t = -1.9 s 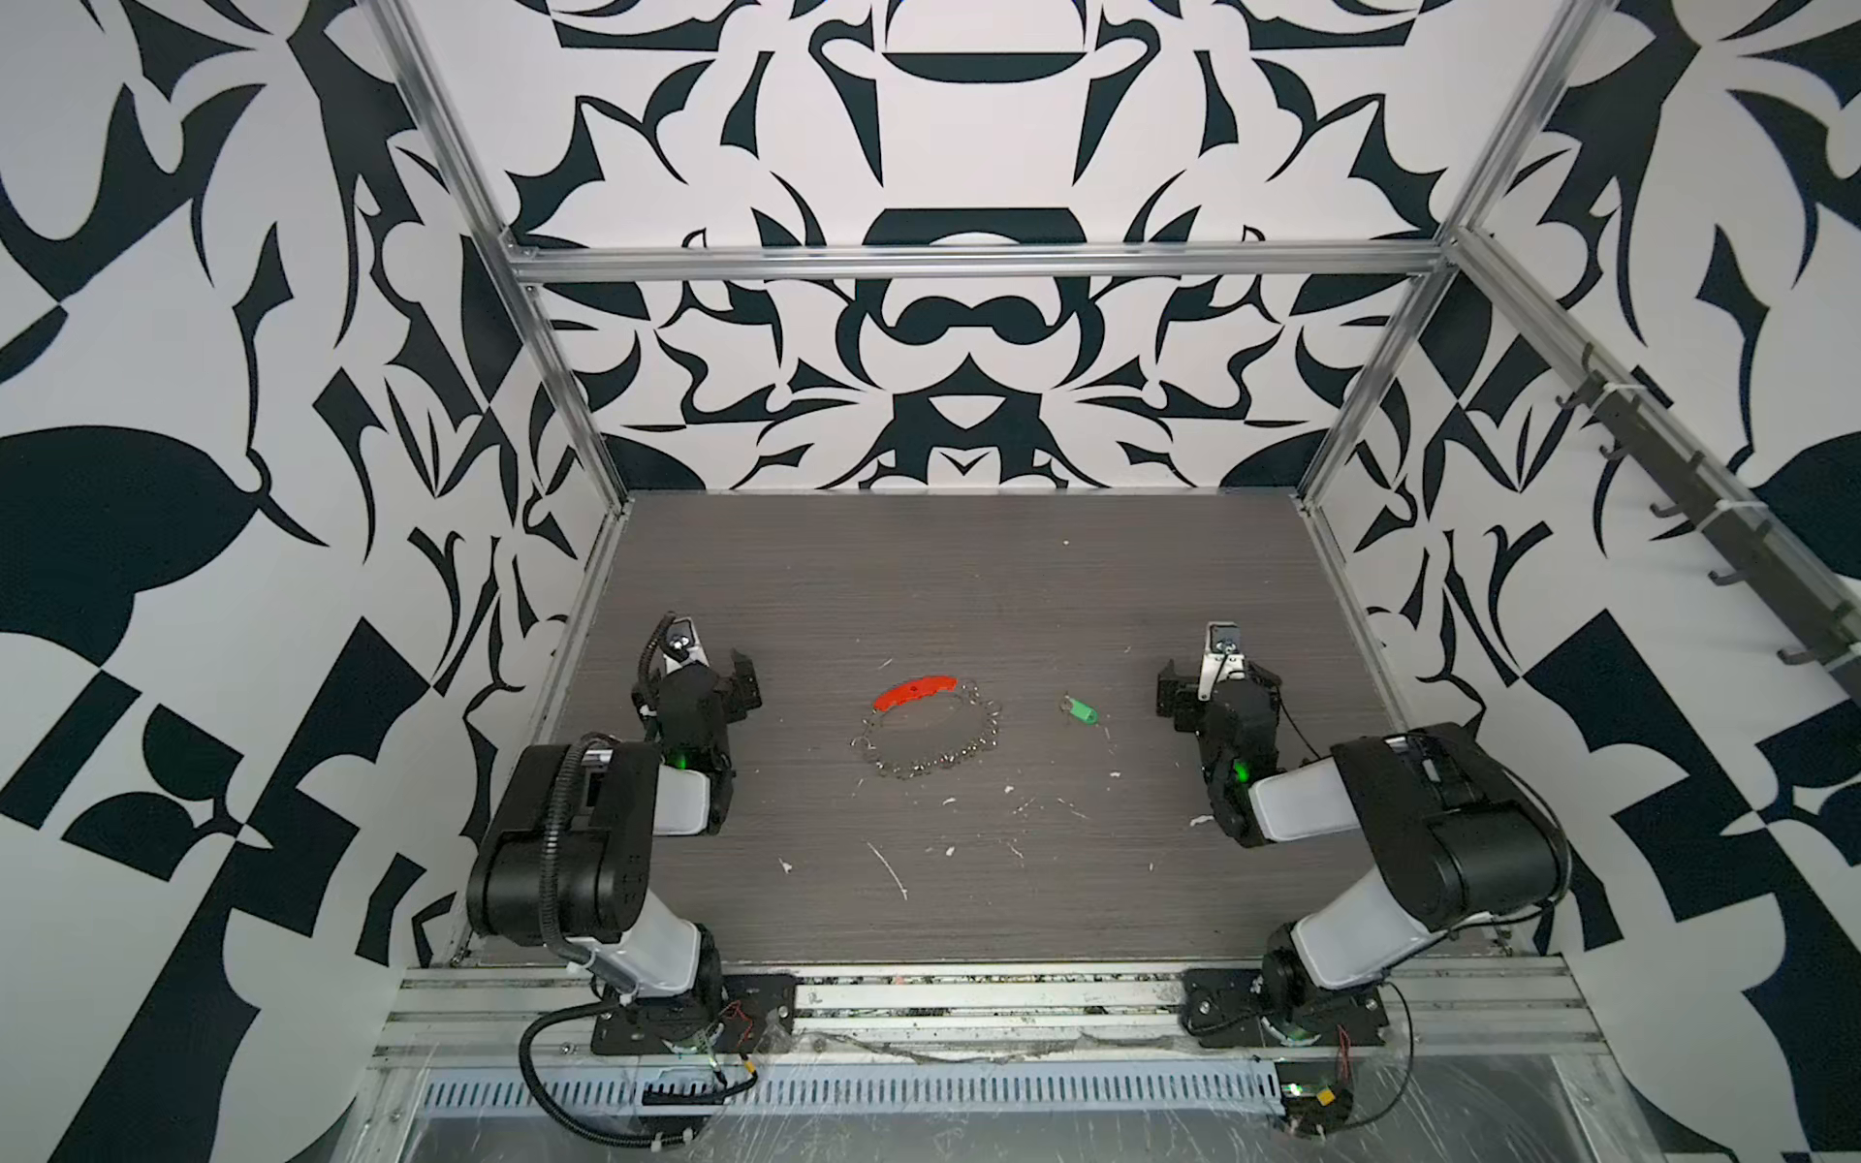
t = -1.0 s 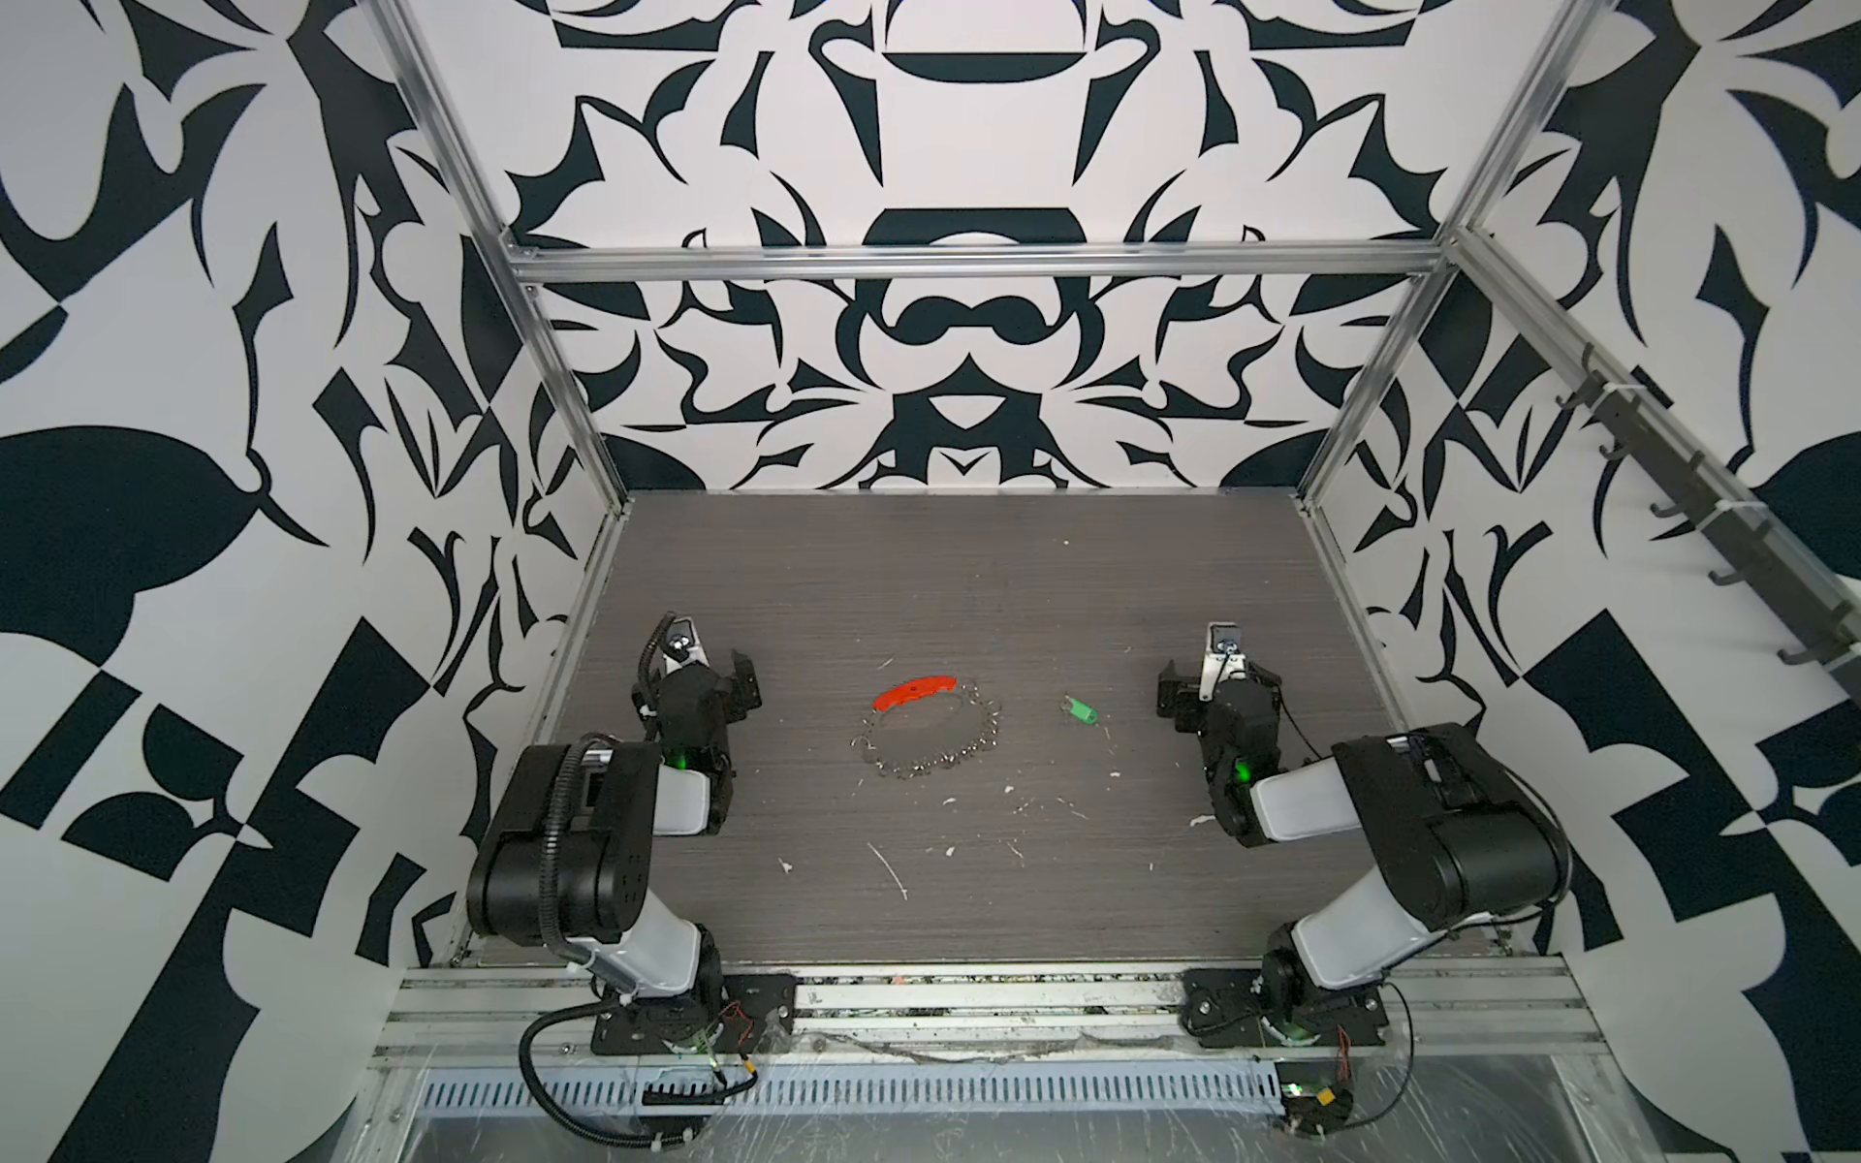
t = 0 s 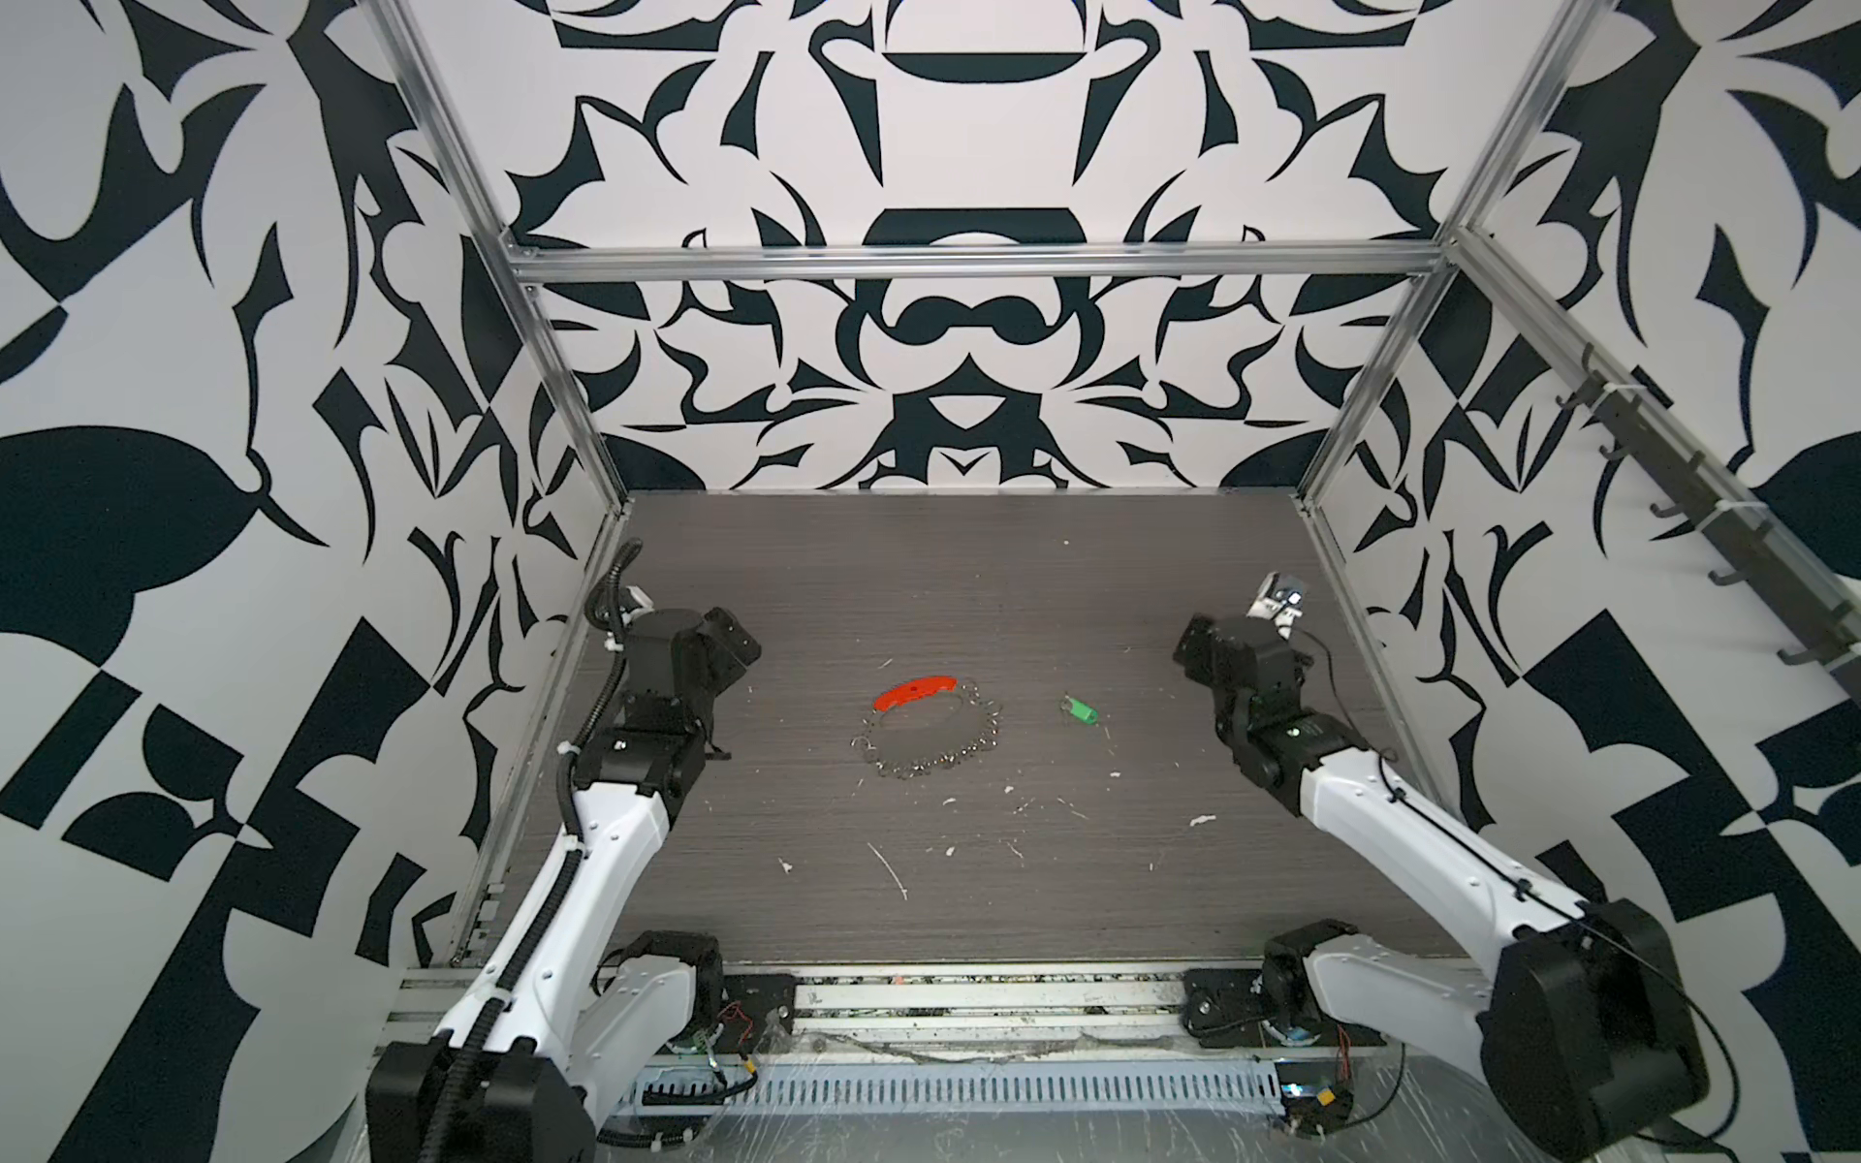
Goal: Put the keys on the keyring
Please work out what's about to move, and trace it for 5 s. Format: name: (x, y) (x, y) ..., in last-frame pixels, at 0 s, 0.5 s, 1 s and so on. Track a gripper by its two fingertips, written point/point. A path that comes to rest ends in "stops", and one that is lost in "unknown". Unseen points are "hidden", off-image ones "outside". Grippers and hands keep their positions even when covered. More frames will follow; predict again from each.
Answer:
robot's left gripper: (682, 662)/(737, 618) (936, 683)/(962, 672) (964, 689)/(984, 679) (969, 704)/(986, 695) (980, 689)/(994, 681) (974, 696)/(991, 687) (971, 697)/(989, 688) (980, 696)/(997, 689) (977, 696)/(995, 691) (991, 679)/(1011, 679) (988, 693)/(1010, 698)
robot's right gripper: (1202, 622)/(1268, 650) (1137, 695)/(1186, 708) stops

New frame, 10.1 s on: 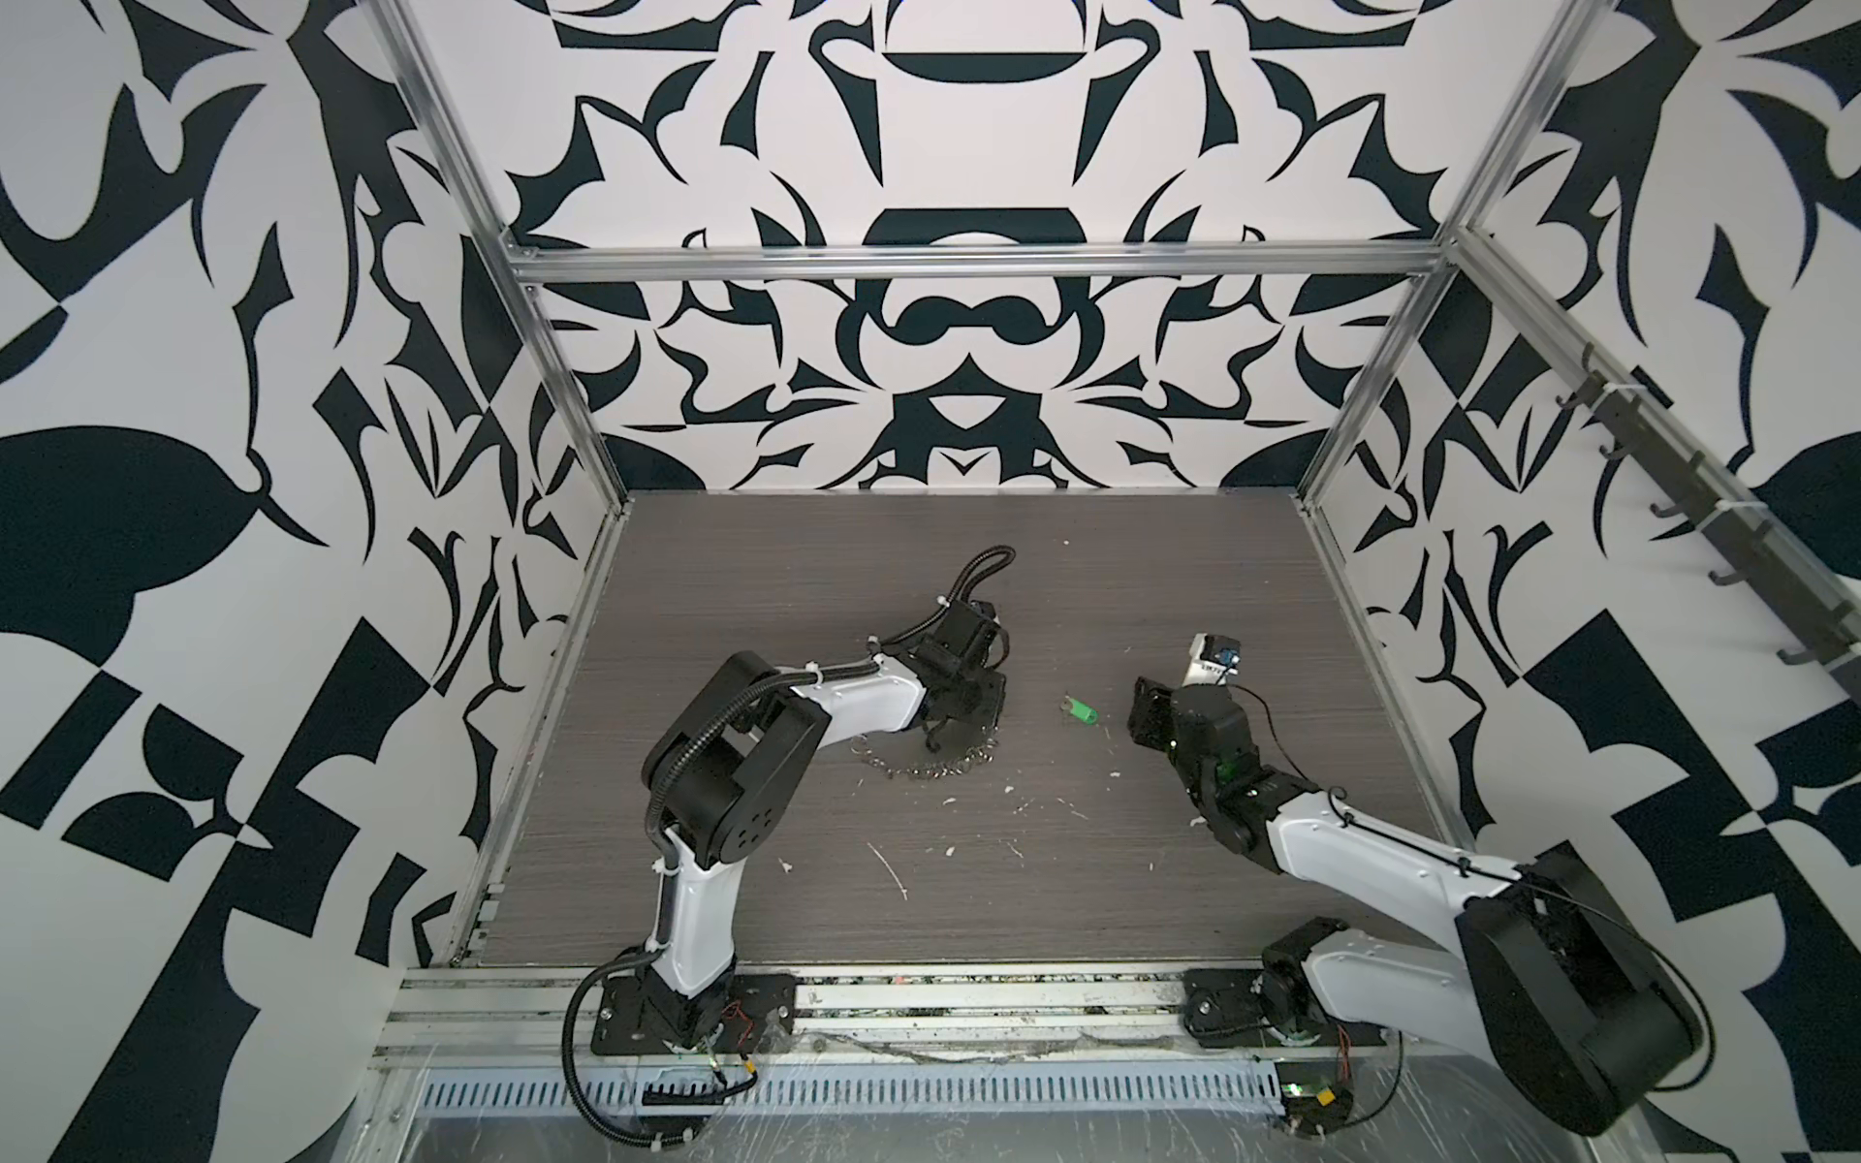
large keyring with red handle: (928, 724) (928, 724) (939, 714) (976, 680) (963, 672) (976, 636) (956, 594) (939, 599) (969, 607) (985, 593) (963, 559)
robot's left gripper: (987, 695)/(990, 696) (985, 684)/(985, 684) (982, 666)/(982, 666) (993, 643)/(993, 643) (990, 620)/(990, 620) (958, 572)/(958, 572) (945, 553)/(945, 553) (955, 544)/(955, 544) (965, 534)/(965, 534) stops
robot's right gripper: (1142, 682)/(1179, 694) (1142, 682)/(1179, 694) (1133, 690)/(1170, 700) (1104, 656)/(1138, 662) (1075, 632)/(1106, 637) (1036, 590)/(1055, 591) (1000, 558)/(1009, 560) (986, 550)/(990, 550) (979, 542)/(982, 542) stops

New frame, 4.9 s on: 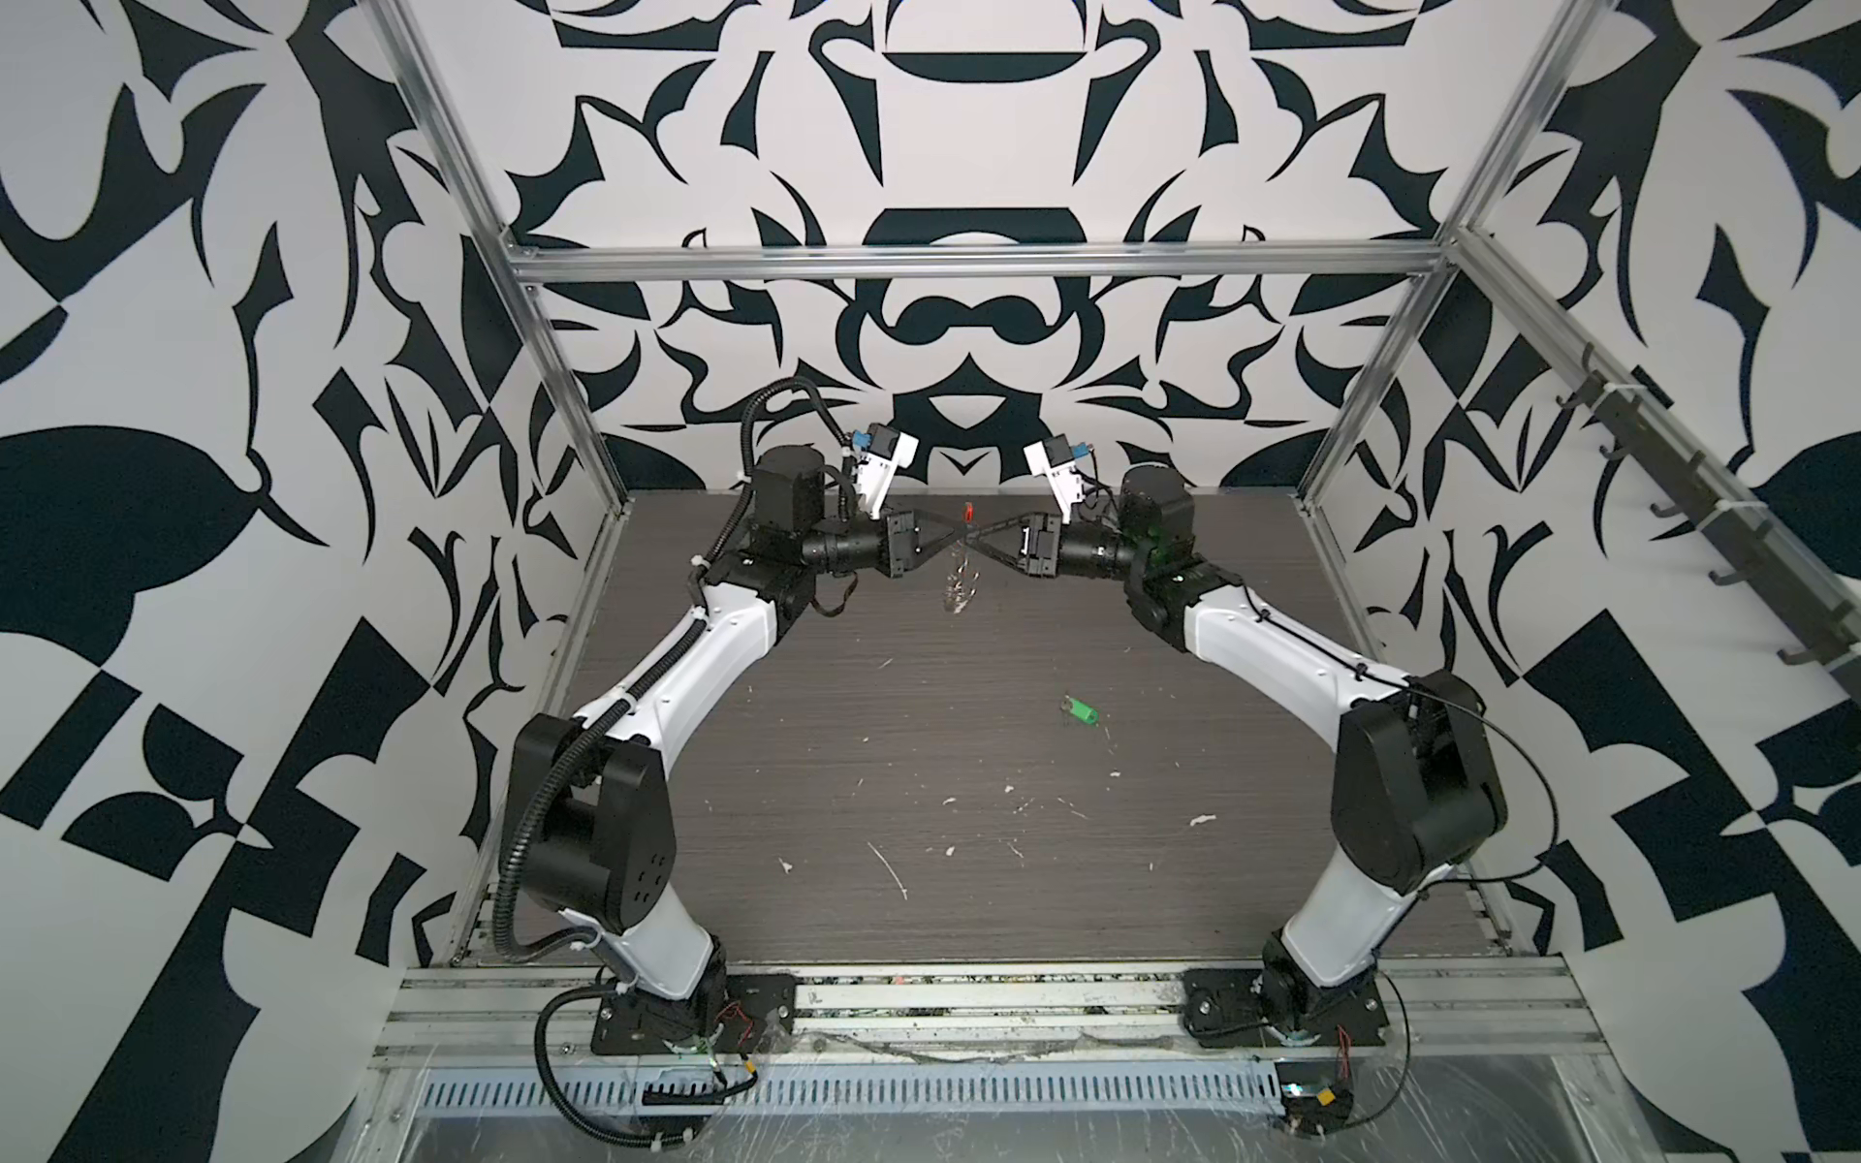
large keyring with red handle: (963, 558) (963, 560) (963, 559) (965, 548) (953, 555) (946, 558) (944, 562) (961, 593) (980, 631) stops
robot's left gripper: (966, 528)/(966, 528) (965, 527)/(965, 527) (927, 520)/(933, 519) (937, 504)/(943, 503) (945, 502)/(950, 502) (950, 506)/(951, 506) (949, 505)/(949, 505) (956, 539)/(956, 539) (985, 602)/(985, 602) (984, 587)/(984, 587) (984, 579)/(984, 579)
robot's right gripper: (967, 538)/(969, 539) (967, 536)/(967, 536) (974, 519)/(974, 519) (973, 495)/(973, 495) (960, 504)/(960, 504) (957, 503)/(957, 503) (951, 502)/(951, 502) (973, 534)/(980, 531) (1043, 570)/(1054, 568) (1039, 597)/(1050, 595) (1010, 607)/(1018, 606)

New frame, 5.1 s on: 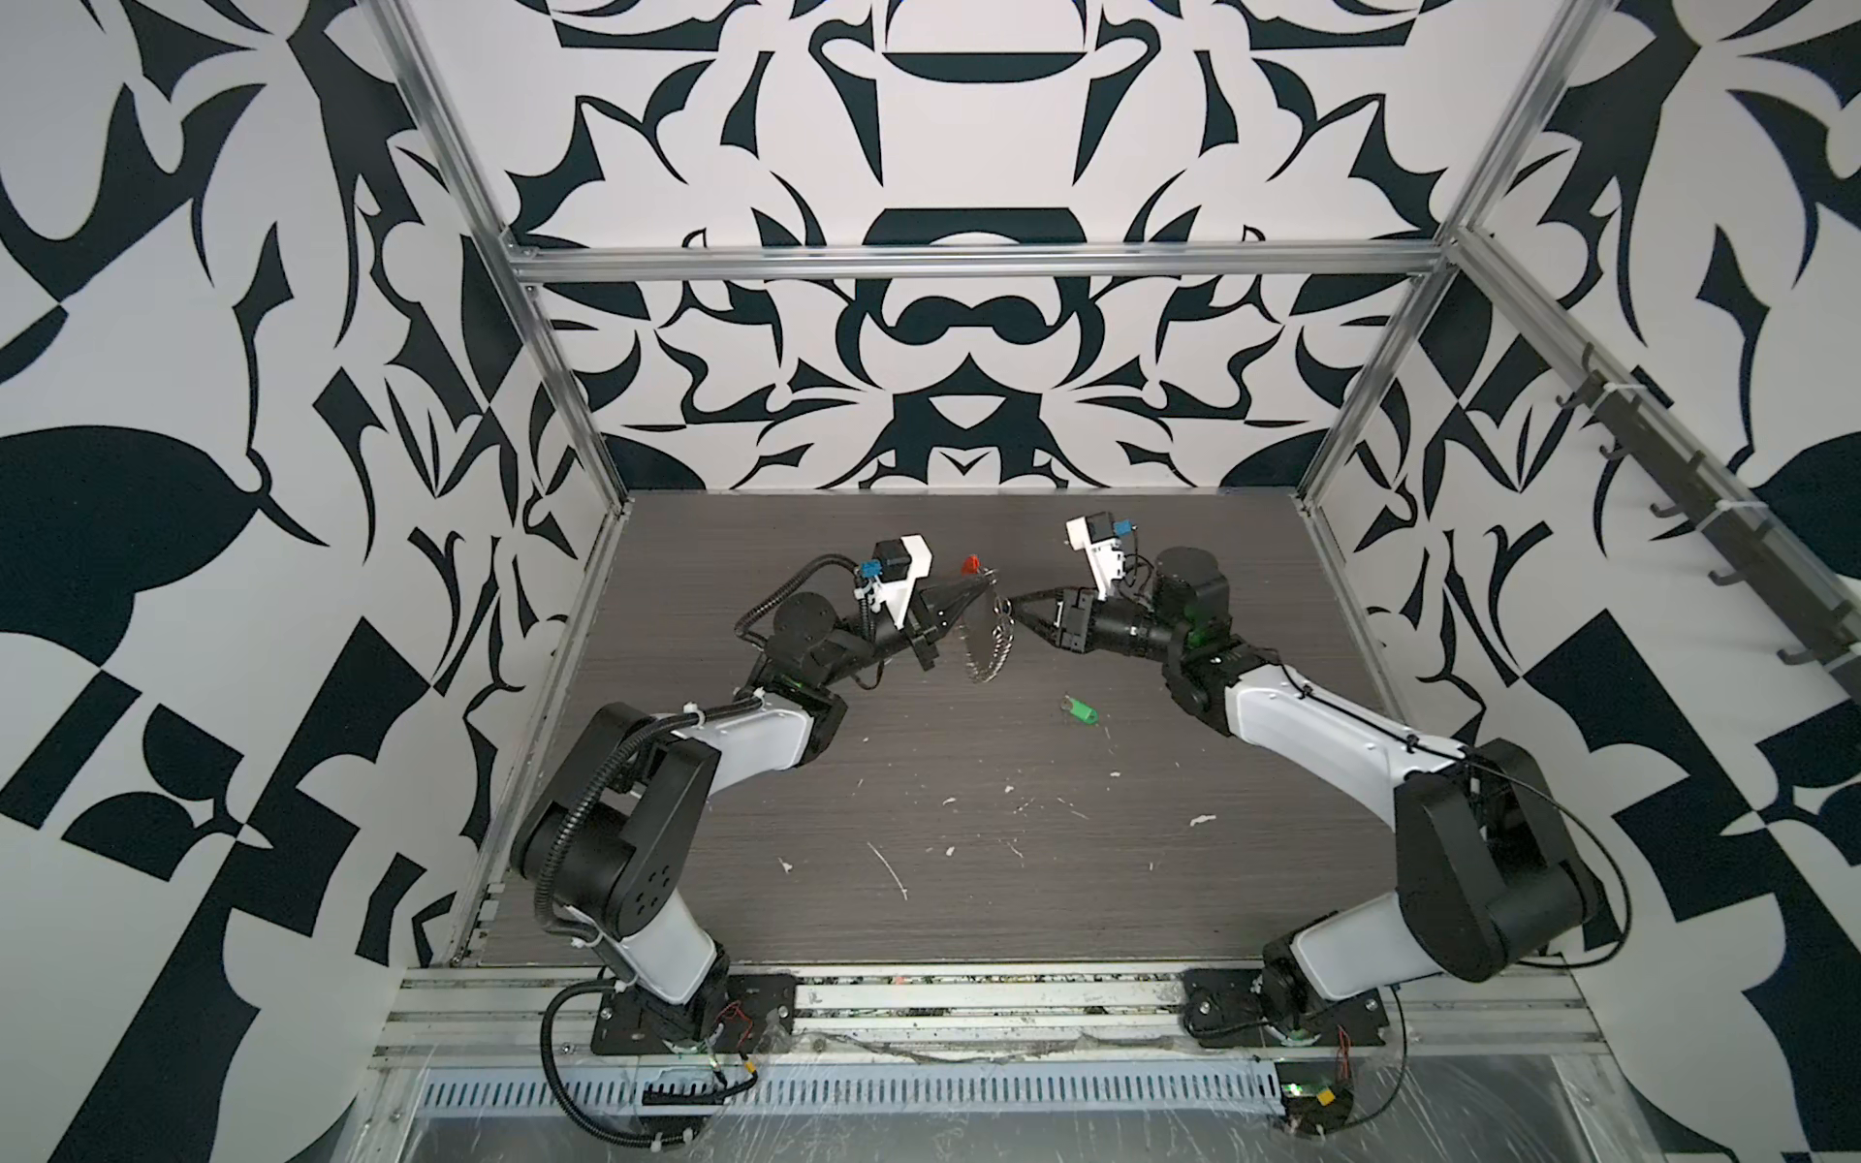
large keyring with red handle: (986, 619) (985, 621) (968, 634) (964, 636) (960, 642) (961, 644) (963, 645) (963, 649) (973, 659) (995, 664) (993, 651)
key with green tag: (1079, 709) (1079, 709) (1079, 709) (1079, 709) (1079, 709) hidden hidden hidden (1032, 668) (1019, 662) (1016, 645)
robot's left gripper: (984, 576)/(984, 576) (981, 576)/(981, 576) (963, 599)/(963, 599) (959, 599)/(959, 599) (958, 603)/(958, 603) (958, 604)/(958, 604) (959, 606)/(959, 606) (959, 605)/(959, 605) (975, 620)/(975, 620) (987, 625)/(987, 625) (992, 619)/(992, 619)
robot's right gripper: (1008, 603)/(1016, 603) (1032, 613)/(1048, 613) (1090, 695)/(1113, 696) (1065, 697)/(1087, 697) (1064, 697)/(1079, 696) (1065, 699)/(1076, 698) (1070, 698)/(1071, 698) (1086, 648)/(1087, 648) (1039, 649)/(1039, 649) (1026, 653)/(1027, 652) (1017, 632)/(1018, 632)

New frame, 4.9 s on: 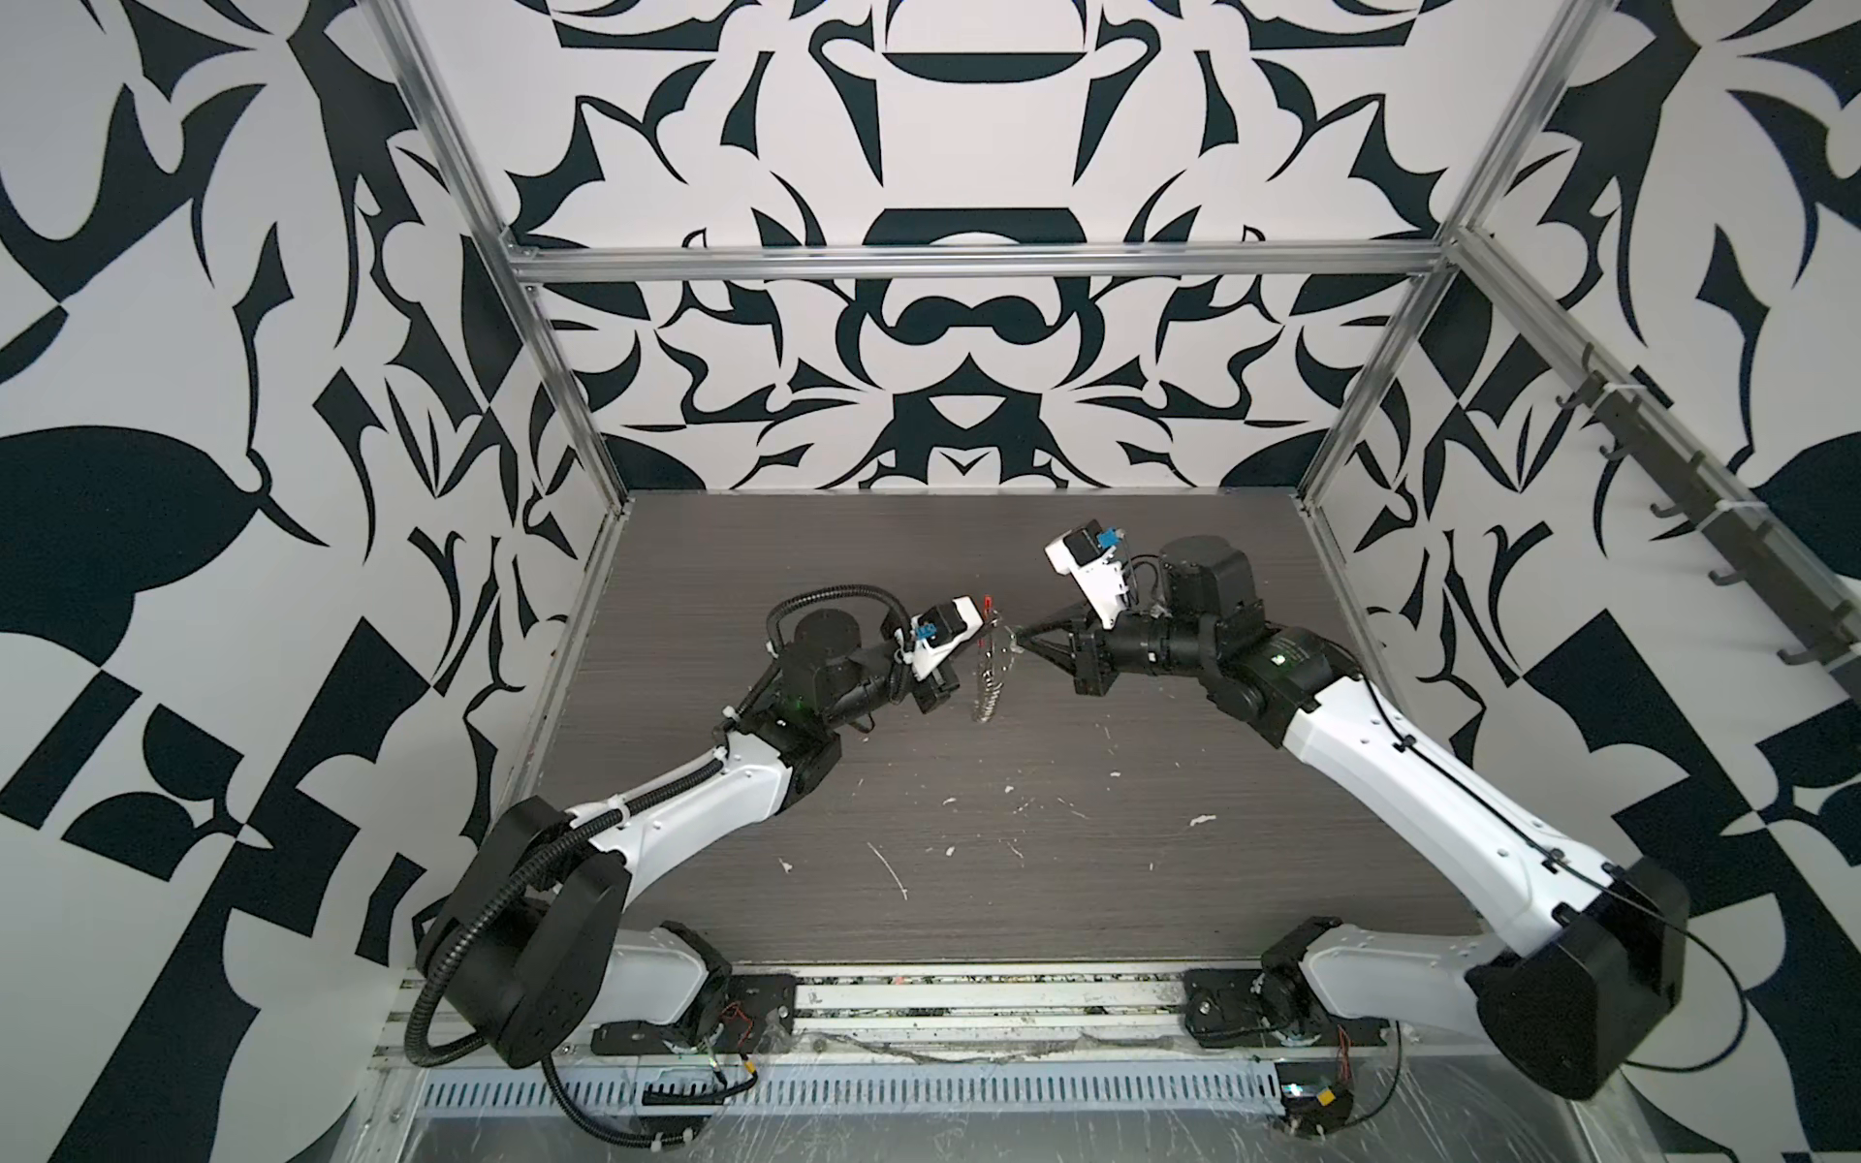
key with green tag: (1015, 648) (1021, 634) (1028, 628) (1031, 626) (1026, 629) (1025, 631) (1027, 631) hidden hidden (1099, 712) (1099, 712)
robot's left gripper: (991, 623)/(991, 623) (993, 594)/(993, 594) (1000, 596)/(1000, 596) (990, 597)/(990, 597) (994, 613)/(994, 613) (1000, 613)/(1000, 613) (997, 621)/(997, 621) (990, 626)/(990, 626) (989, 623)/(989, 623) (991, 619)/(991, 619) (1000, 585)/(1000, 585)
robot's right gripper: (1021, 636)/(1021, 636) (1028, 624)/(1028, 623) (1034, 622)/(1035, 621) (1052, 593)/(1052, 592) (1044, 608)/(1044, 608) (1029, 616)/(1029, 615) (1053, 610)/(1053, 610) (1102, 722)/(1102, 722) (1080, 708)/(1095, 703) (1084, 630)/(1101, 627) (1030, 596)/(1034, 593)

